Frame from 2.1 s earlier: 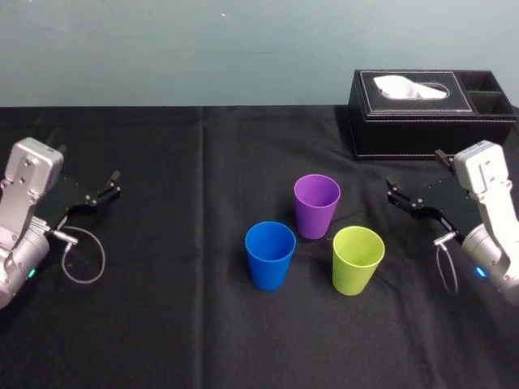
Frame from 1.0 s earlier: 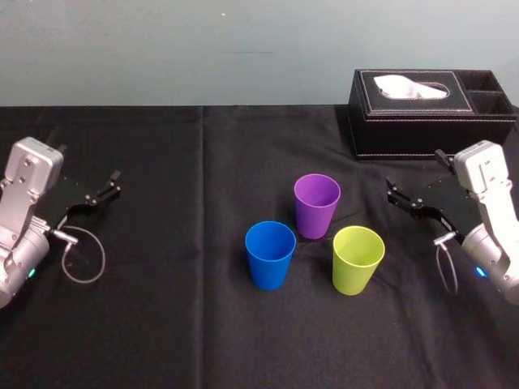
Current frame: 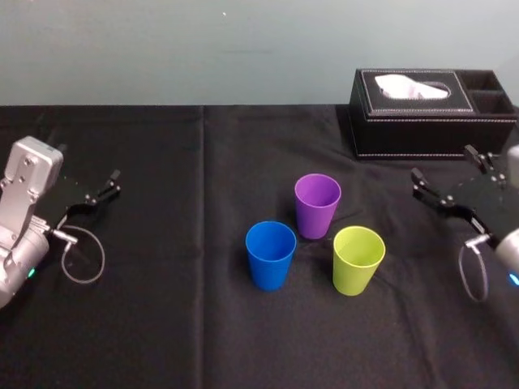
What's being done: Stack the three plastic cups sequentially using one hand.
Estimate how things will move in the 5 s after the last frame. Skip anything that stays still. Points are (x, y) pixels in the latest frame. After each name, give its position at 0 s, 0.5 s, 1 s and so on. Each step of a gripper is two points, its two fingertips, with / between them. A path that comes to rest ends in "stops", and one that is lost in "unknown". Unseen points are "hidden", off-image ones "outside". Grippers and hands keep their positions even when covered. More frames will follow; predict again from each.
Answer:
green plastic cup: (357, 259) (357, 259) (357, 259) (357, 259) (357, 259) (357, 259) (357, 259) (358, 257) (366, 235) (375, 212) (365, 186)
robot's right gripper: (414, 171)/(463, 150) (441, 210)/(485, 185) (421, 276)/(457, 242) (393, 285)/(426, 249) (369, 281)/(399, 245) (347, 273)/(376, 238) (341, 270)/(370, 236) (344, 265)/(366, 239) (345, 264)/(366, 239) (363, 231)/(389, 206) (354, 182)/(381, 160)

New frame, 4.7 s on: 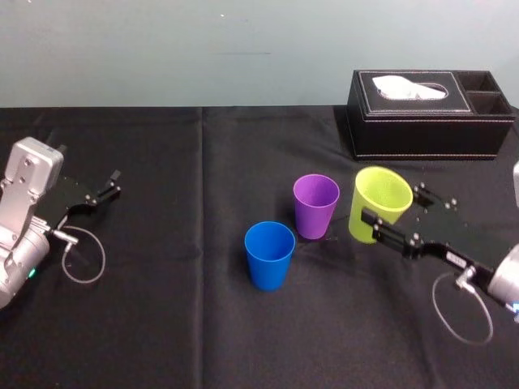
green plastic cup: (379, 203) (355, 175) (334, 153) (324, 160) (320, 169) (319, 179) (317, 196) stops
robot's right gripper: (364, 210)/(391, 187) (343, 168)/(371, 147) (318, 158)/(345, 137) (306, 166)/(332, 145) (306, 174)/(332, 154) (305, 176)/(333, 153) (302, 179)/(337, 151) (306, 183)/(341, 155) (315, 231)/(349, 198) (297, 274)/(329, 238) (275, 281)/(305, 244)

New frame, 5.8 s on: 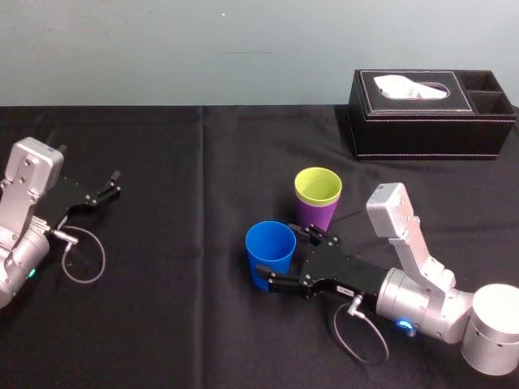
blue plastic cup: (270, 254) (270, 252) (271, 250) (277, 243) (288, 234) (301, 213) (316, 185) (330, 156) (329, 156) (325, 164) (321, 177)
robot's right gripper: (256, 267)/(286, 232) (252, 261)/(281, 226) (255, 256)/(277, 230) (256, 255)/(277, 230) (263, 245)/(287, 219) (296, 217)/(323, 192) (315, 179)/(344, 156) (317, 155)/(346, 135) (310, 157)/(338, 137) (308, 165)/(335, 145) (305, 172)/(331, 152)

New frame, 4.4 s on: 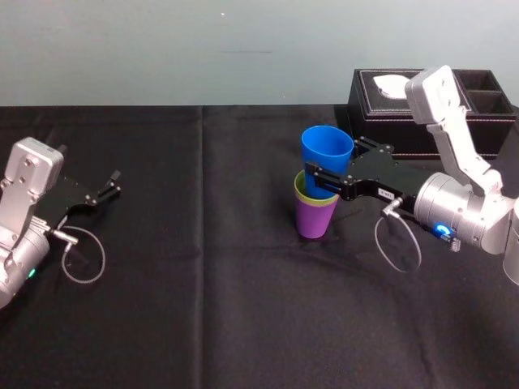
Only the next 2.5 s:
blue plastic cup: (325, 161) (322, 175) (318, 188) (317, 194) stops
robot's right gripper: (309, 164)/(336, 144) (305, 171)/(332, 152) (303, 172)/(332, 151) (301, 175)/(338, 148) (307, 169)/(346, 143) (371, 162)/(416, 141)

